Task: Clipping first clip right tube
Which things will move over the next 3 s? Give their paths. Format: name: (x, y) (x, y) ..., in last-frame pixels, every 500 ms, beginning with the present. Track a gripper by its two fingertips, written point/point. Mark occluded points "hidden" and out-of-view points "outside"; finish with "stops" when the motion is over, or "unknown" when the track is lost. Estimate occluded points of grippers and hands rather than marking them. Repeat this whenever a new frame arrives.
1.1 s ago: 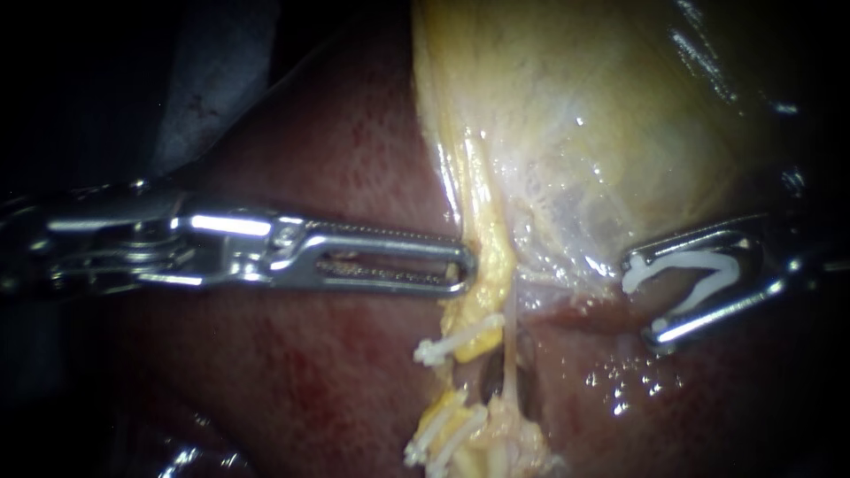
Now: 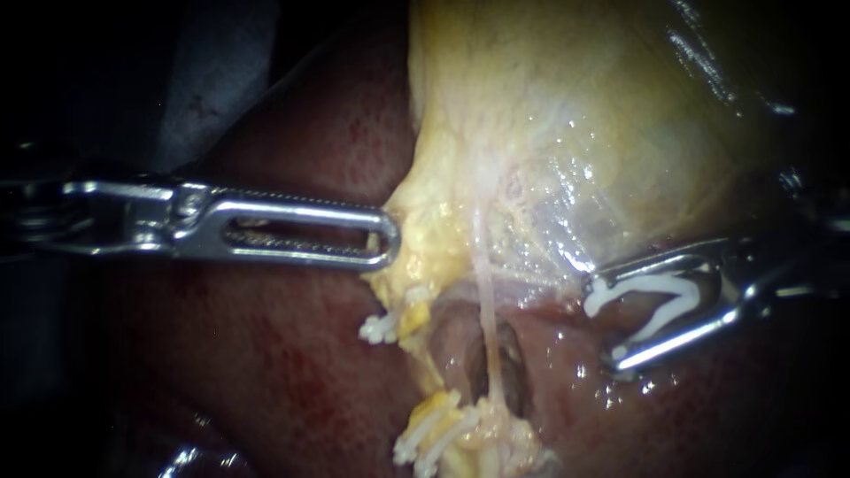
white surgical clip: (644, 305) (600, 325) (555, 345) (522, 358) (509, 362) stops
right gripper: (588, 283)/(615, 368) (546, 304)/(568, 383) (504, 326)/(521, 398) (473, 338)/(487, 410) (462, 344)/(474, 410) (456, 374)/(461, 394) (456, 374)/(462, 394)

